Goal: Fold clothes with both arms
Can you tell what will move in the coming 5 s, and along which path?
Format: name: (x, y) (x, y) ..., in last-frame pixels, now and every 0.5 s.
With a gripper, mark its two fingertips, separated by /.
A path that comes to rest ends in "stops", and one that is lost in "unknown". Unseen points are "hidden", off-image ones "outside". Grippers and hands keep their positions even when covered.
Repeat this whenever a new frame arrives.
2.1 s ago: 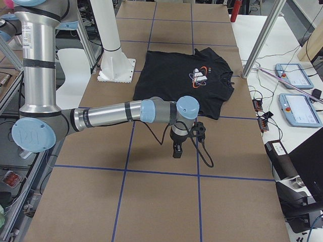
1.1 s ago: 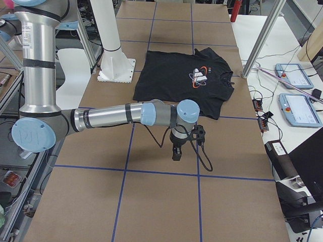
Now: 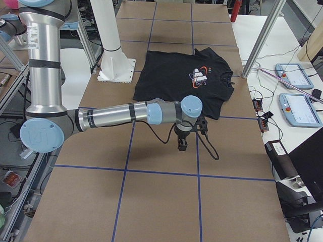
robot's right gripper: (179, 129)/(182, 145) (194, 123)/(198, 137) (208, 113)/(213, 125) (216, 110)/(221, 120) (218, 111)/(222, 120) (217, 114)/(221, 121) (218, 118)/(218, 119) (218, 111)/(218, 111) (210, 93)/(210, 93) (208, 82)/(208, 82) (208, 79)/(208, 79)

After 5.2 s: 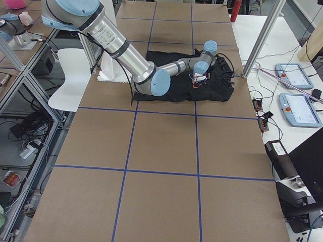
robot's left gripper: outside (195, 5)/(191, 7) (201, 25)/(197, 27) (205, 38)/(201, 41) (207, 42)/(206, 44) (209, 43)/(209, 45) (207, 46)/(209, 48) (208, 47)/(209, 48) (208, 47)/(209, 49) (209, 48)/(209, 48) (211, 47)/(211, 47)
robot's right gripper: (208, 78)/(208, 80) (204, 72)/(205, 81) (197, 77)/(198, 88) (191, 80)/(191, 91) (190, 80)/(190, 92) stops

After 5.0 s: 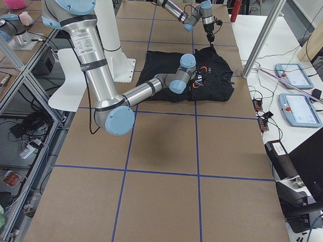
robot's left gripper: (211, 47)/(211, 47) (210, 51)/(210, 51) (211, 56)/(211, 56) (210, 55)/(213, 55) (200, 47)/(204, 46) (195, 44)/(198, 43) stops
robot's right gripper: (190, 82)/(190, 94) (189, 82)/(190, 94) (189, 83)/(190, 95) (190, 83)/(190, 94) (184, 84)/(180, 95) (166, 93)/(159, 102) (151, 91)/(143, 99) (141, 91)/(133, 100) (140, 93)/(132, 101) (139, 94)/(133, 100) (136, 97)/(135, 99)

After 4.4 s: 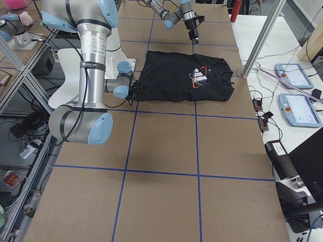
robot's left gripper: (194, 45)/(197, 44) (194, 45)/(197, 44) (193, 44)/(195, 43) (179, 40)/(182, 39) (160, 44)/(163, 45) (146, 50)/(150, 52) (143, 51)/(146, 53) (143, 52)/(146, 54) (143, 52)/(145, 54) (144, 53)/(144, 53) (143, 50)/(143, 50)
robot's right gripper: (139, 93)/(132, 101) (137, 97)/(134, 99) (135, 96)/(135, 96) (132, 96)/(131, 96) stops

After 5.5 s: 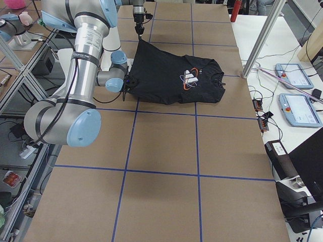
black printed T-shirt: (174, 77) (177, 77) (181, 77) (188, 78) (191, 79) (193, 78) stops
robot's left gripper: (140, 40)/(140, 40) (145, 36)/(145, 36) (168, 37)/(168, 37) (182, 37)/(182, 37) (191, 42)/(191, 42) (197, 45)/(197, 45) (200, 48)/(200, 48) (201, 48)/(201, 48) (202, 46)/(204, 47) (203, 43)/(206, 43) (203, 42)/(206, 43)
robot's right gripper: (125, 90)/(125, 90) (133, 85)/(133, 85) (159, 82)/(159, 82) (178, 87)/(178, 87) (196, 90)/(196, 90) (206, 93)/(206, 93) (210, 95)/(209, 95) (211, 95)/(210, 96) (214, 90)/(208, 96) (201, 88)/(194, 93) (183, 89)/(175, 95)

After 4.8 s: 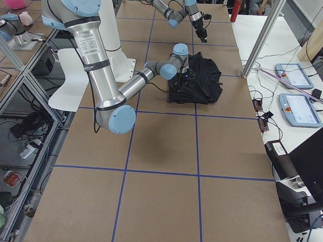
robot's right gripper: (188, 87)/(180, 93) (179, 94)/(172, 99) (176, 96)/(170, 100) (174, 97)/(171, 99) (171, 98)/(171, 98) (166, 97)/(166, 97) (169, 97)/(168, 98) (173, 96)/(167, 100) (174, 96)/(168, 101) (172, 98)/(170, 99) (169, 96)/(169, 97)

